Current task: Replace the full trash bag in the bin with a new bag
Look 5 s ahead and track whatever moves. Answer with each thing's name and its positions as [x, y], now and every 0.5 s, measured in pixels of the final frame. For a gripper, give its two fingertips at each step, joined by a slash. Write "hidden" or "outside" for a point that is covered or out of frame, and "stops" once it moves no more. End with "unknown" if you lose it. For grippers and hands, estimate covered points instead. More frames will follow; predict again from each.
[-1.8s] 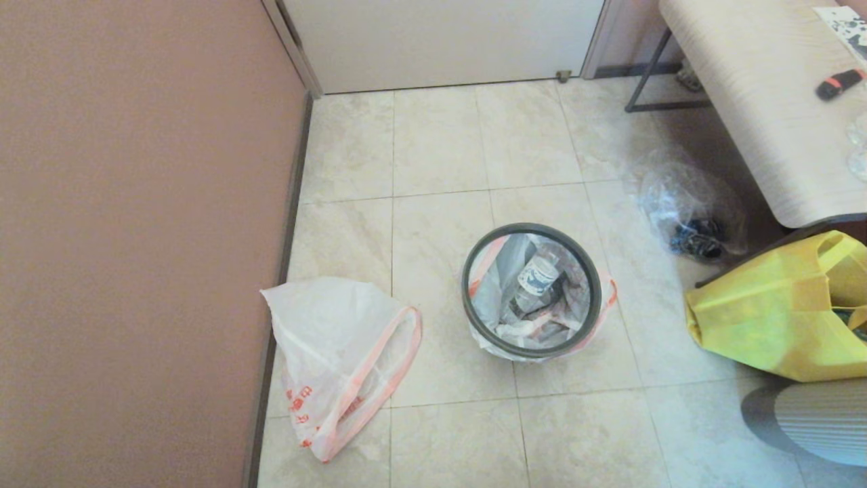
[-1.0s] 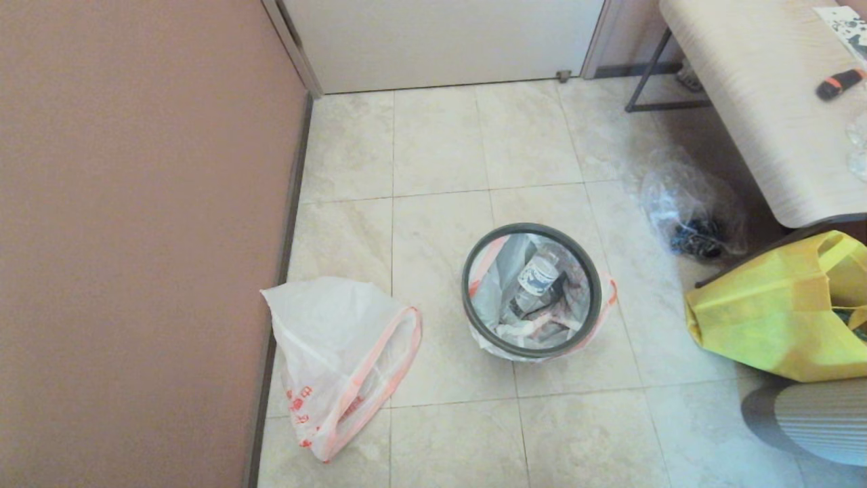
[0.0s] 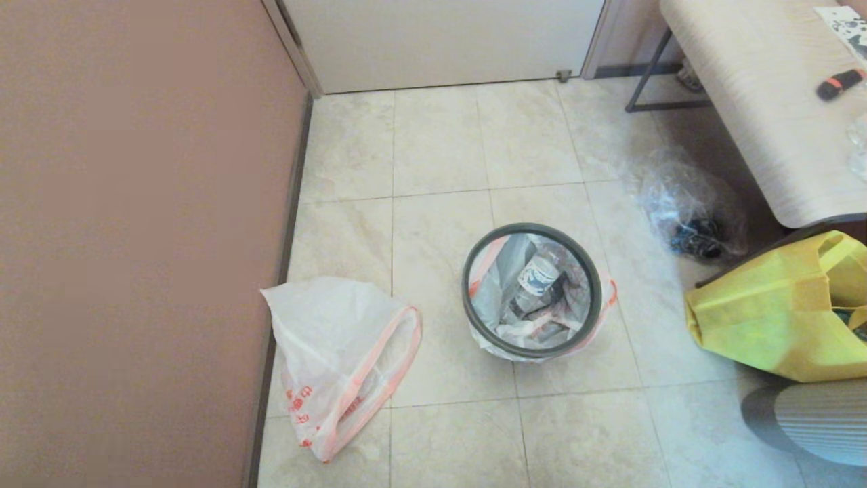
dark gray bin ring: [531, 290] [531, 290] [531, 290] [531, 290] [531, 290] [531, 293] [526, 296] [523, 293] [525, 291] [553, 309] [618, 341]
robot's right gripper: outside [807, 255]/[809, 255] [656, 280]/[673, 275] [594, 289]/[635, 279] [580, 287]/[621, 277] [599, 278]/[600, 278] [595, 278]/[596, 278] [593, 270]/[594, 270] [594, 264]/[595, 264] [599, 268]/[600, 267] [715, 317]/[717, 317]

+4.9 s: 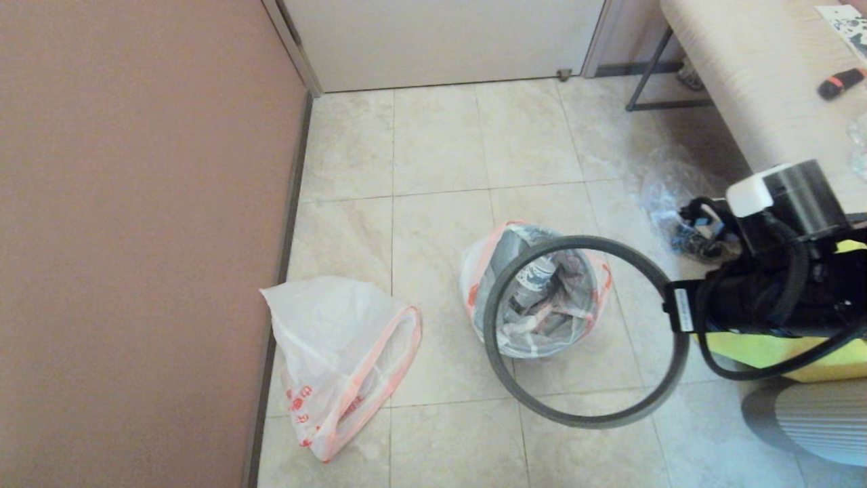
dark gray bin ring: [587, 332] [705, 365] [702, 397] [658, 418] [632, 424] [627, 429] stops
robot's right gripper: [673, 302]/[675, 302] [805, 351]/[807, 351] [792, 387]/[793, 387] [715, 403]/[716, 403] [693, 411]/[713, 411] [688, 391]/[720, 390] [682, 334]/[683, 334] [628, 275]/[655, 274] [603, 270]/[645, 267] [613, 271]/[660, 269] [613, 280]/[664, 278]

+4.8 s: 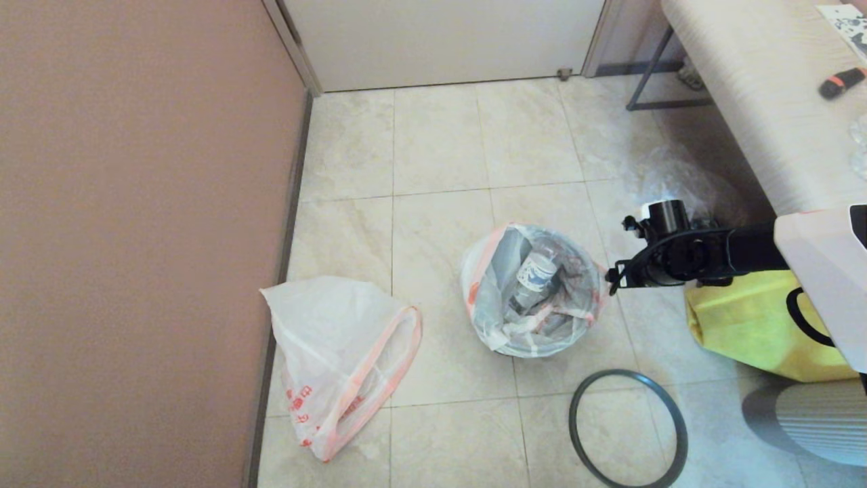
robot's right gripper: [612, 276]/[662, 274] [615, 280]/[668, 279] [613, 279]/[665, 278] [602, 289]/[652, 288] [594, 295]/[642, 295] [609, 290]/[639, 291] [625, 288]/[625, 288] [619, 277]/[620, 277] [604, 266]/[605, 266] [571, 268]/[572, 267] [536, 269]/[537, 269]

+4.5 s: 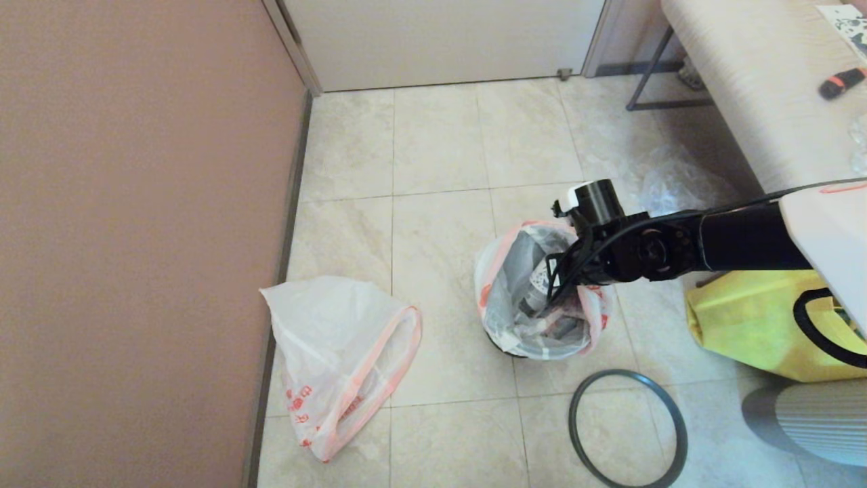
full white trash bag: [543, 291] [543, 292] [543, 293] [541, 295] [536, 298] [528, 295] [519, 277] [542, 236] [617, 170] [682, 135] [749, 125]
robot's right gripper: [569, 268]/[570, 267] [533, 269]/[534, 269] [521, 273]/[522, 272] [497, 279]/[498, 279] [486, 266]/[487, 265] [489, 246]/[490, 246] [508, 213]/[510, 213] [571, 91]/[573, 91] outside outside outside

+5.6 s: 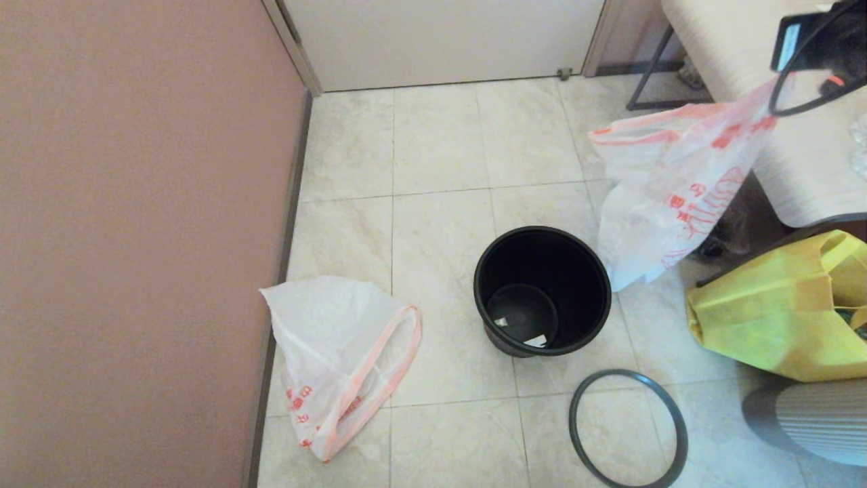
full white trash bag: [672, 183] [602, 198] [566, 192] stops
robot's right gripper: [799, 32]/[800, 31] [694, 167]/[725, 163] [710, 211]/[776, 200] [763, 275]/[782, 273] outside outside outside outside outside outside outside

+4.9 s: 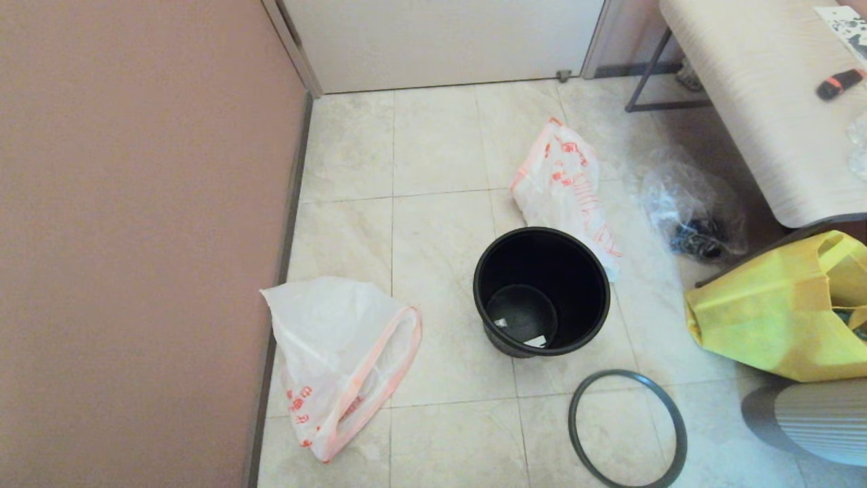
robot's left gripper: outside outside outside outside [70, 330]/[72, 330] [177, 332]/[178, 332] [259, 329]/[260, 329] [285, 330]/[299, 331] [288, 339]/[326, 338] [290, 349]/[334, 342] [298, 355]/[342, 347]

